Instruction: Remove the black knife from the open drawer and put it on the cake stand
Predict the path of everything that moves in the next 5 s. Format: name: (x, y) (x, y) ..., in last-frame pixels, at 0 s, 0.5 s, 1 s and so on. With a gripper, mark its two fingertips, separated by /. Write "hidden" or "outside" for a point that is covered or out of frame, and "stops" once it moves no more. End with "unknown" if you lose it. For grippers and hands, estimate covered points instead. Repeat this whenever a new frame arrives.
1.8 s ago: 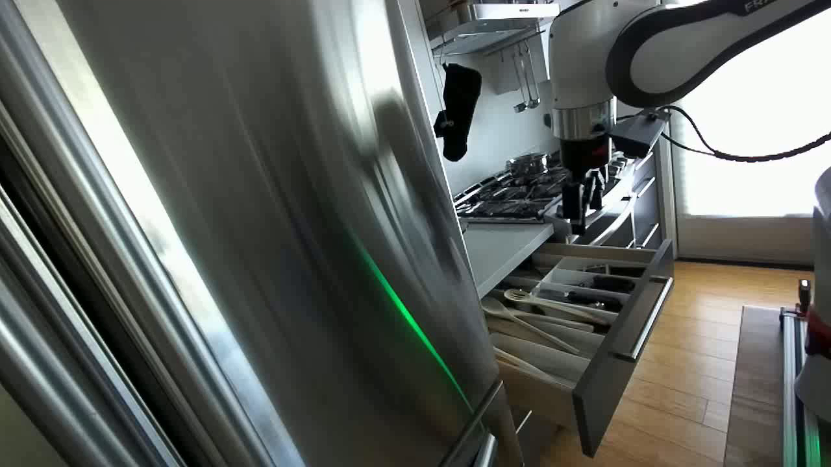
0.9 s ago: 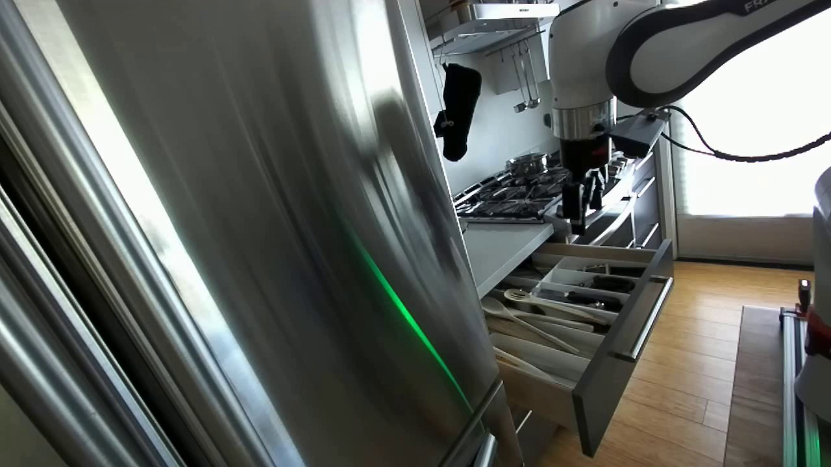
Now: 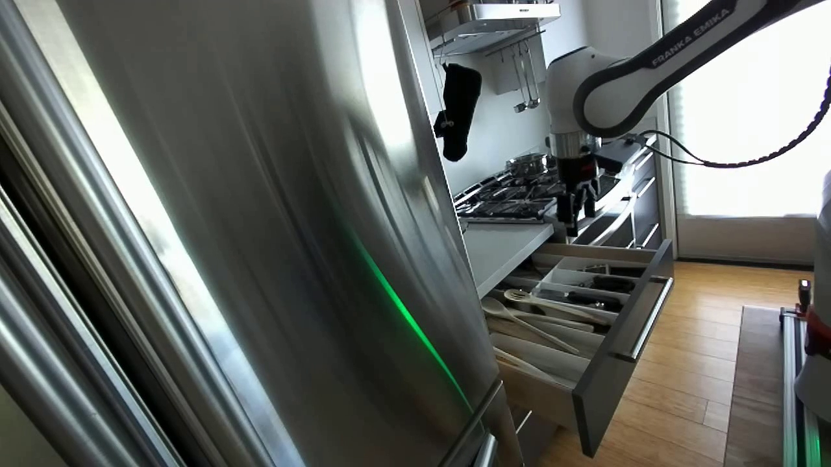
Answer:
gripper: (588, 217)/(573, 236) (585, 236)/(574, 255) (590, 259)/(582, 277) (590, 264)/(583, 282) (594, 269)/(587, 287) (594, 276)/(587, 293) (586, 287)/(580, 302) (581, 291)/(576, 302) stops

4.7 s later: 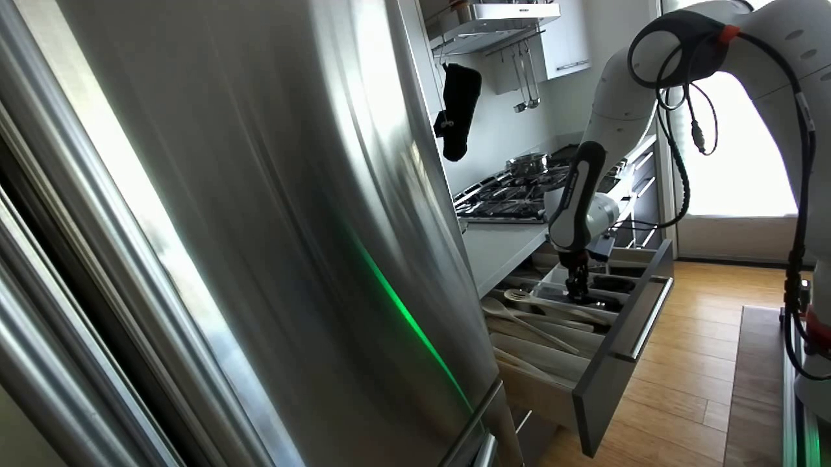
black knife: (580, 298) (578, 293) (576, 288) (574, 282) (570, 270) (559, 252) (548, 235) (540, 228) (495, 212) (467, 213) hidden
gripper: (584, 294)/(580, 304) (583, 295)/(581, 301) (583, 294)/(581, 299) (580, 281)/(579, 286) (584, 267)/(585, 271) (579, 247)/(583, 250) (558, 228)/(562, 232) (553, 224)/(556, 228) (509, 206)/(512, 211) (481, 207)/(483, 214) (460, 214)/(462, 221)

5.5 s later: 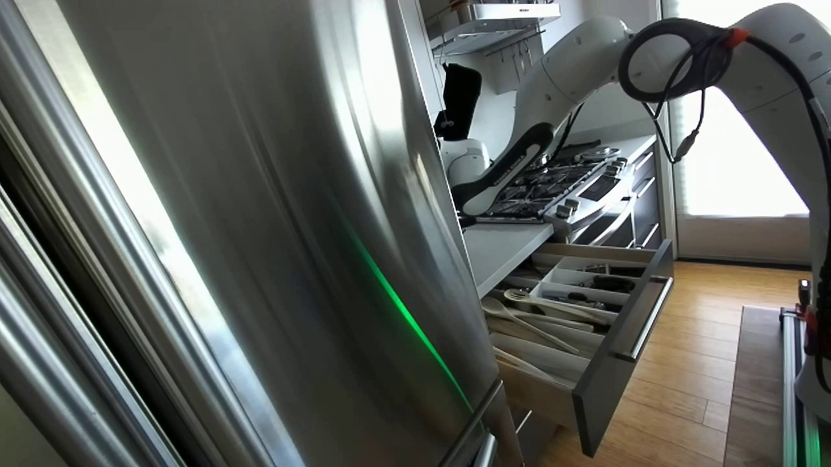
gripper: (446, 222)/(449, 230) (440, 224)/(443, 231) (436, 228)/(439, 235) (436, 231)/(439, 238) (435, 231)/(438, 238) (433, 227)/(438, 238) (432, 225)/(437, 238) (434, 229)/(436, 236) (461, 228)/(461, 229) (519, 187)/(518, 193) (558, 160)/(547, 170)

